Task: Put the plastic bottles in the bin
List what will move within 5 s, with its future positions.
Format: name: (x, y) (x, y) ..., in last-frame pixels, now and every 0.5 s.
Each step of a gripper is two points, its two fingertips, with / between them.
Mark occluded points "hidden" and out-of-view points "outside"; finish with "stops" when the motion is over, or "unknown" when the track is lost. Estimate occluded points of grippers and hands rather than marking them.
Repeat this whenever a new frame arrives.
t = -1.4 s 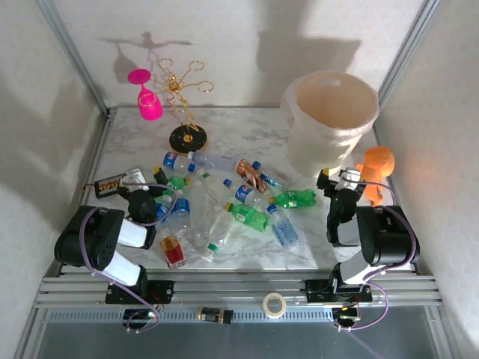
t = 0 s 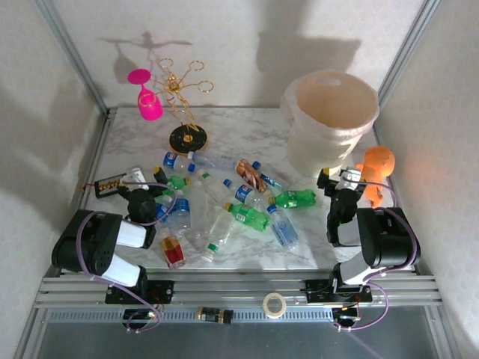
clear bottle with blue cap: (283, 227) (283, 227) (283, 227) (283, 227) (283, 227) (283, 227) (282, 226) (268, 179) (297, 103) (328, 70) hidden
robot's left gripper: (128, 176)/(154, 168) (113, 152)/(140, 139) (139, 148)/(162, 135) (188, 161)/(211, 153) (197, 160)/(219, 153) (200, 164)/(221, 156) (199, 164)/(220, 156) (198, 162)/(219, 154) (195, 164)/(216, 156) (188, 167)/(210, 160) (185, 169)/(208, 162)
robot's right gripper: (329, 169)/(355, 176) (336, 156)/(363, 165) (305, 160)/(330, 167) (270, 198)/(297, 197) (273, 227)/(298, 224) (272, 229)/(291, 226) (274, 228)/(288, 226) (261, 185)/(274, 183) (280, 102)/(296, 100) (325, 61)/(342, 64) (323, 94)/(338, 97)

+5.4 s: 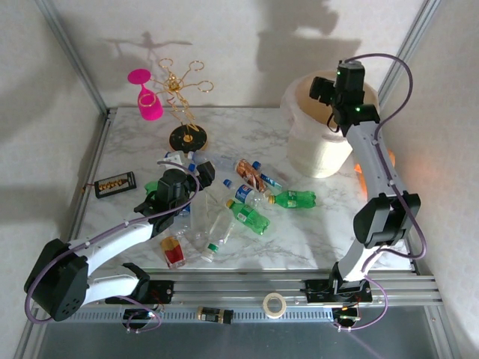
bottle with red and gold label: (171, 248) (171, 248) (171, 248) (172, 248) (172, 248) (173, 239) (183, 209) (222, 172) (241, 174) (253, 178) (259, 173)
robot's left gripper: (184, 170)/(207, 163) (181, 164)/(205, 155) (158, 187)/(183, 175) (157, 232)/(179, 219) (160, 252)/(183, 242) (168, 254)/(183, 248) (180, 211)/(194, 205) (215, 175)/(229, 172) (242, 172)/(255, 176) (248, 175)/(261, 181) (243, 174)/(264, 183)
robot's right gripper: (319, 85)/(345, 92) (283, 95)/(313, 95) (237, 163)/(262, 156) (248, 168)/(274, 164) (256, 171)/(283, 169) (256, 171)/(283, 169) (255, 169)/(281, 167) (261, 157)/(285, 158) (248, 156)/(265, 155) (242, 161)/(253, 159) (246, 159)/(254, 158)

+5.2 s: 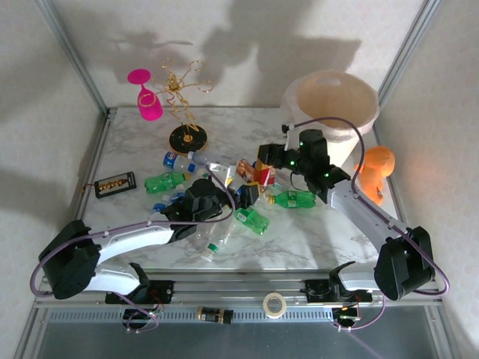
bottle with red and gold label: (265, 168) (309, 104) (326, 98) (327, 105) hidden hidden hidden hidden hidden hidden hidden
robot's left gripper: (234, 175)/(257, 183) (201, 170)/(222, 168) (199, 175)/(220, 172) (197, 176)/(218, 173) (194, 175)/(215, 170) (194, 174)/(215, 167) (190, 174)/(210, 165) (196, 179)/(215, 169) stops
robot's right gripper: (258, 149)/(267, 149) (304, 82)/(316, 84) (334, 69)/(347, 73) (324, 85)/(341, 90) (320, 79)/(347, 86) (293, 108)/(320, 107) (276, 168)/(300, 167) (275, 182)/(298, 184) (280, 185)/(303, 188) (283, 198)/(306, 203) (282, 205)/(304, 211)

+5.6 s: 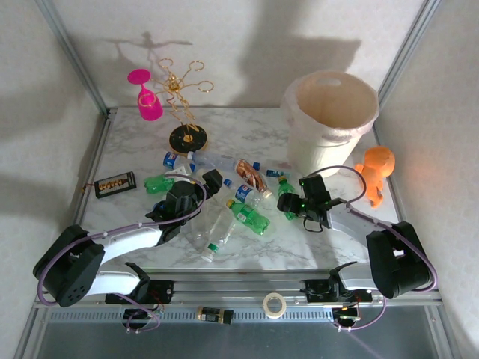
green bottle with yellow cap: (287, 198) (289, 193) (279, 180) (286, 134) (306, 83) (329, 76) hidden hidden hidden hidden hidden
robot's left gripper: (197, 181)/(216, 171) (195, 180)/(213, 170) (190, 177)/(207, 166) (177, 174)/(194, 161) (170, 180)/(186, 167) (163, 182)/(179, 167) (161, 182)/(176, 168) (153, 184)/(168, 168) (148, 192)/(167, 176) (147, 215)/(167, 198) (149, 225)/(166, 209)
robot's right gripper: (281, 204)/(297, 209) (283, 202)/(295, 206) (276, 195)/(287, 196) (269, 151)/(281, 149) (299, 98)/(314, 98) (321, 89)/(337, 92) (320, 96)/(343, 99) (315, 88)/(346, 92) (274, 111)/(302, 107) (268, 126)/(294, 123) (268, 129)/(293, 126)

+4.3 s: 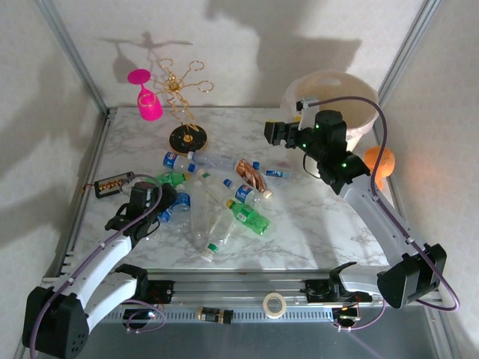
blue-label bottle with white cap: (158, 213) (158, 216) (156, 222) (155, 216) (154, 211) (174, 184) (214, 170) (233, 166) (239, 164) (242, 161) (271, 133)
robot's left gripper: (147, 206)/(168, 190) (146, 223)/(164, 205) (152, 231)/(170, 216) (155, 228)/(168, 216) (155, 222)/(167, 212) (173, 187)/(182, 181) (216, 169)/(227, 170) (231, 168)/(243, 172) (235, 169)/(248, 174) (230, 168)/(253, 177) (194, 166)/(218, 164)
robot's right gripper: (268, 123)/(294, 120) (268, 129)/(294, 125) (268, 131)/(293, 129) (273, 128)/(299, 127) (271, 129)/(296, 128) (260, 135)/(281, 131) (241, 151)/(258, 142) (230, 163)/(242, 154) (232, 164)/(237, 160) (235, 161)/(242, 158) (259, 127)/(269, 125)

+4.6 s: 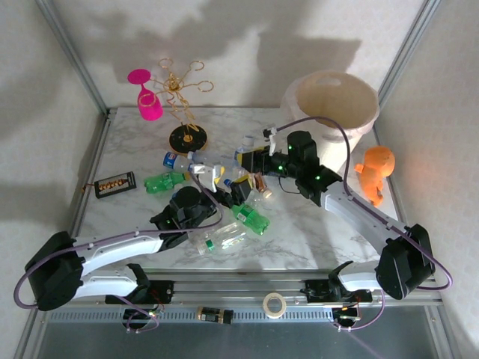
blue-label bottle with white cap: (243, 161) (278, 126) (312, 90) (332, 83) (335, 101) (332, 122) hidden hidden hidden hidden hidden
robot's left gripper: (224, 168)/(248, 176) (188, 167)/(211, 161) (183, 175)/(203, 164) (182, 177)/(203, 166) (182, 178)/(202, 167) (181, 178)/(202, 167) (175, 176)/(195, 164) (161, 178)/(177, 162) (164, 180)/(180, 164) (155, 181)/(170, 164) (144, 188)/(157, 170)
robot's right gripper: (240, 156)/(247, 154) (264, 118)/(274, 115) (308, 72)/(321, 72) (339, 73)/(353, 76) (330, 94)/(343, 97) (322, 89)/(347, 94) (314, 80)/(344, 82) (267, 126)/(293, 121) (246, 168)/(269, 160) (240, 172)/(259, 166) (238, 175)/(254, 168)

